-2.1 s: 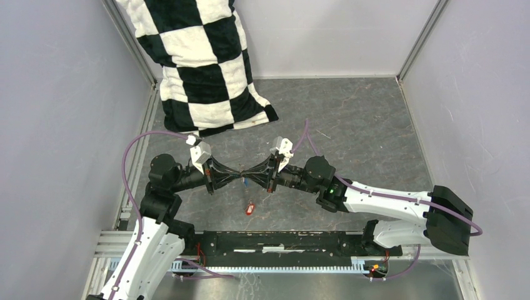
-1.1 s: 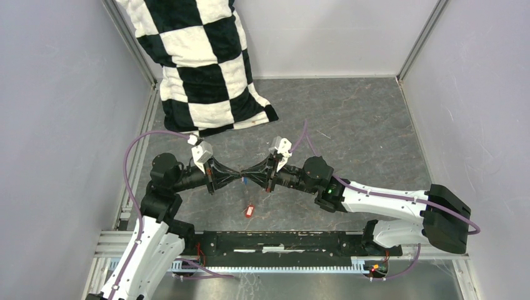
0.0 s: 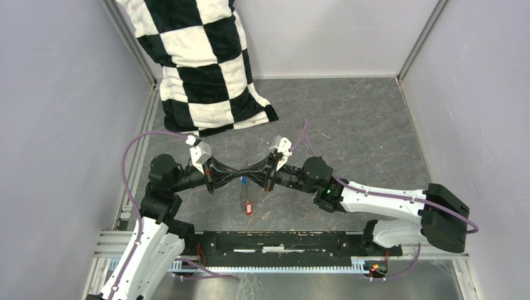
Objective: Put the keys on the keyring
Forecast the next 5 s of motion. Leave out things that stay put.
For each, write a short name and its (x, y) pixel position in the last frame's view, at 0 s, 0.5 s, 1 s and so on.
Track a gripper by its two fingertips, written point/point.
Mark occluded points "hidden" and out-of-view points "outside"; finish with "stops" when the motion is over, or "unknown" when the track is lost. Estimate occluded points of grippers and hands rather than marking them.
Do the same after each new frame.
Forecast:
large metal keyring: (243, 187) (244, 185) (245, 183) (249, 178) (252, 172) (251, 177) (251, 178) (250, 181) (254, 179) (254, 183) (256, 186)
blue-headed key: (243, 179) (250, 176) (250, 175) (253, 172) (257, 164) (257, 166) (257, 169) (257, 172) (258, 172) (258, 174) (258, 177)
key with red tag: (248, 207) (249, 205) (249, 203) (252, 198) (256, 193) (253, 201) (254, 200) (255, 199) (260, 197) (253, 209) (263, 202)
robot's left gripper: (242, 173)/(242, 173) (241, 171)/(241, 171) (241, 170)/(241, 170) (246, 159)/(246, 159) (251, 155)/(251, 155) (251, 155)/(251, 155) (252, 160)/(252, 160) (253, 163)/(253, 163) (253, 163)/(253, 164) (252, 168)/(252, 170) (252, 164)/(252, 175)
robot's right gripper: (240, 171)/(240, 171) (246, 166)/(246, 166) (246, 166)/(246, 166) (251, 162)/(251, 162) (256, 156)/(257, 155) (261, 160)/(265, 152) (257, 161)/(259, 148) (255, 163)/(255, 162) (254, 162)/(254, 162) (256, 164)/(256, 164) (256, 172)/(256, 172)

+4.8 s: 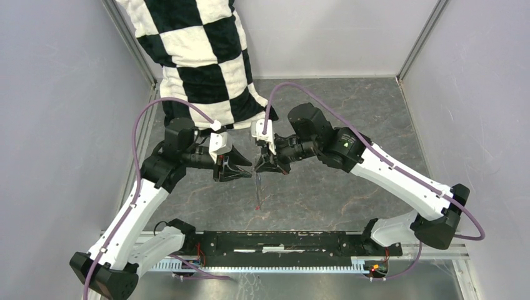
large metal keyring: (258, 185) (255, 186) (252, 186) (258, 176) (260, 170) (260, 171) (260, 174) (260, 176) (259, 179) (259, 181) (262, 176)
blue-headed key: (259, 177) (258, 177) (258, 177) (263, 169) (265, 165) (265, 166) (266, 168) (265, 169) stops
key with red tag: (258, 207) (269, 195) (253, 214) (257, 204) (261, 194) (263, 193) (263, 197) (262, 198) (261, 198) (262, 203) (263, 188)
robot's left gripper: (252, 166)/(252, 175) (253, 167)/(252, 175) (253, 173)/(253, 173) (258, 161)/(258, 161) (259, 155)/(259, 155) (259, 156)/(259, 156) (259, 159)/(259, 159) (259, 163)/(259, 163) (259, 166)/(259, 166) (259, 164)/(259, 167) (259, 161)/(258, 168)
robot's right gripper: (255, 169)/(255, 169) (253, 172)/(253, 172) (252, 171)/(252, 171) (265, 159)/(265, 153) (259, 154)/(259, 152) (259, 156)/(259, 154) (259, 157)/(259, 157) (262, 163)/(262, 156) (261, 162)/(260, 156) (261, 161)/(261, 161) (262, 160)/(262, 160)

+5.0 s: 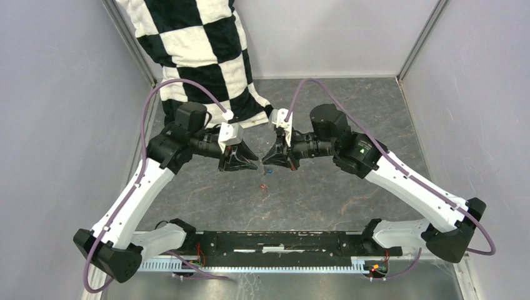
large metal keyring: (263, 176) (260, 183) (259, 186) (259, 180) (263, 171) (266, 163) (267, 160) (265, 161) (266, 160) (264, 162) (264, 167)
blue-headed key: (269, 172) (266, 173) (265, 175) (264, 174) (268, 164) (270, 153) (270, 148) (270, 144) (273, 149) (271, 152) (267, 161)
key with red tag: (263, 186) (260, 214) (262, 212) (259, 193) (263, 190) (264, 194) (268, 184) (263, 194) (269, 179) (257, 183) (254, 196)
robot's left gripper: (259, 161)/(258, 167) (258, 164)/(257, 171) (258, 166)/(256, 175) (257, 169)/(257, 169) (261, 166)/(261, 166) (266, 144)/(266, 144) (265, 142)/(265, 142) (264, 142)/(264, 142) (263, 142)/(263, 142) (264, 144)/(264, 144) (263, 153)/(263, 153)
robot's right gripper: (262, 161)/(262, 161) (260, 165)/(260, 165) (259, 166)/(259, 166) (256, 165)/(256, 165) (270, 157)/(272, 147) (272, 162)/(277, 149) (271, 152)/(275, 141) (268, 147)/(270, 142) (273, 148)/(273, 148) (268, 159)/(269, 154) (272, 154)/(273, 145)

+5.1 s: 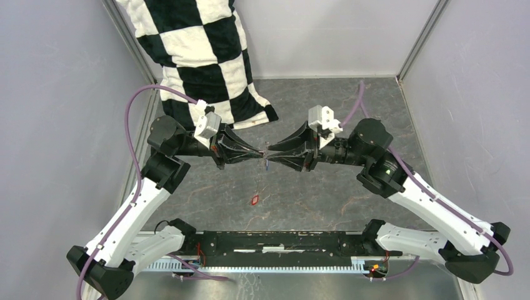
large metal keyring: (264, 168) (263, 171) (264, 173) (267, 175) (266, 174) (264, 174) (264, 171) (267, 165) (270, 157) stops
blue-headed key: (267, 163) (268, 165) (269, 166) (272, 168) (272, 169) (270, 168) (269, 166) (268, 160) (272, 147) (273, 148) (277, 151)
key with red tag: (254, 200) (259, 197) (266, 200) (269, 198) (264, 193) (262, 196) (266, 195) (268, 189) (269, 184) (268, 188) (272, 190)
robot's left gripper: (263, 154)/(263, 154) (263, 155)/(263, 155) (263, 157)/(263, 157) (261, 153)/(260, 163) (264, 159)/(263, 167) (264, 161)/(263, 164) (263, 162)/(263, 162) (266, 151)/(266, 151) (268, 142)/(268, 142) stops
robot's right gripper: (268, 154)/(269, 147) (263, 150)/(263, 150) (264, 153)/(264, 153) (268, 156)/(268, 156) (267, 157)/(267, 157) (265, 157)/(265, 157) (263, 157)/(263, 155) (278, 156)/(281, 145) (273, 152)/(277, 141) (271, 145)/(273, 140) (276, 145)/(276, 145)

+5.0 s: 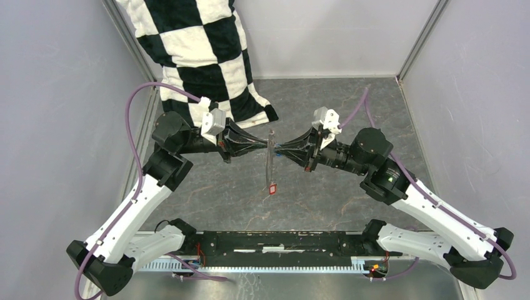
large metal keyring: (271, 159) (270, 160) (267, 166) (267, 170) (267, 171) (269, 170) (267, 172) (264, 174) (264, 175) (266, 172) (272, 157)
blue-headed key: (277, 152) (274, 151) (272, 158) (272, 160) (273, 163) (275, 164) (274, 164) (274, 165) (273, 166) (274, 163) (278, 147)
key with red tag: (272, 190) (273, 187) (271, 191) (268, 193) (268, 197) (271, 189) (269, 190) (264, 193) (261, 196) (265, 194) (273, 181)
robot's left gripper: (267, 143)/(267, 143) (267, 143)/(267, 143) (267, 150)/(267, 150) (267, 152)/(267, 152) (266, 151)/(265, 159) (267, 154)/(265, 163) (267, 155)/(267, 155) (266, 158)/(266, 158) (267, 160)/(267, 160) (267, 159)/(267, 159) (272, 136)/(272, 136)
robot's right gripper: (276, 146)/(276, 146) (269, 155)/(271, 150) (272, 145)/(275, 133) (266, 147)/(266, 144) (268, 149)/(268, 149) (268, 150)/(268, 150) (267, 153)/(267, 153) (266, 156)/(266, 156) (266, 156)/(266, 156) (264, 155)/(267, 142) (285, 150)/(294, 133)

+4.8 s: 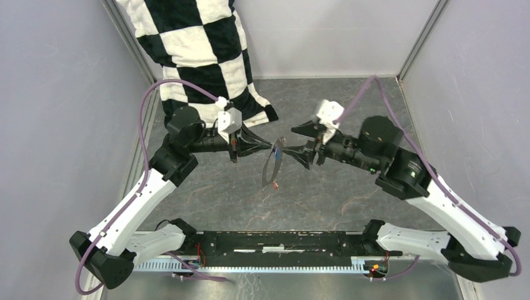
large metal keyring: (272, 163) (272, 144) (272, 144) (272, 151) (276, 153) (270, 149) (271, 155) (265, 156) (273, 164) (271, 159) (267, 145)
blue-headed key: (277, 153) (278, 134) (278, 134) (279, 134) (281, 138) (278, 142) (277, 144) (281, 150) (276, 152) (274, 147) (270, 138)
key with red tag: (275, 185) (268, 173) (267, 173) (274, 180) (279, 178) (261, 179) (277, 177) (259, 174) (268, 188) (276, 190) (271, 169)
robot's left gripper: (272, 146)/(272, 146) (272, 128)/(272, 128) (271, 127)/(271, 127) (271, 132)/(271, 132) (271, 133)/(271, 133) (271, 136)/(271, 136) (271, 138)/(271, 138) (271, 141)/(271, 141) (271, 144)/(271, 144) (269, 138)/(269, 138) (264, 125)/(264, 125)
robot's right gripper: (282, 147)/(291, 129) (277, 151)/(285, 135) (275, 142)/(280, 130) (276, 138)/(280, 131) (279, 137)/(279, 137) (276, 146)/(276, 146) (275, 146)/(276, 145) (277, 143)/(277, 143) (281, 153)/(292, 132) (278, 175)/(289, 148) (269, 167)/(281, 144)

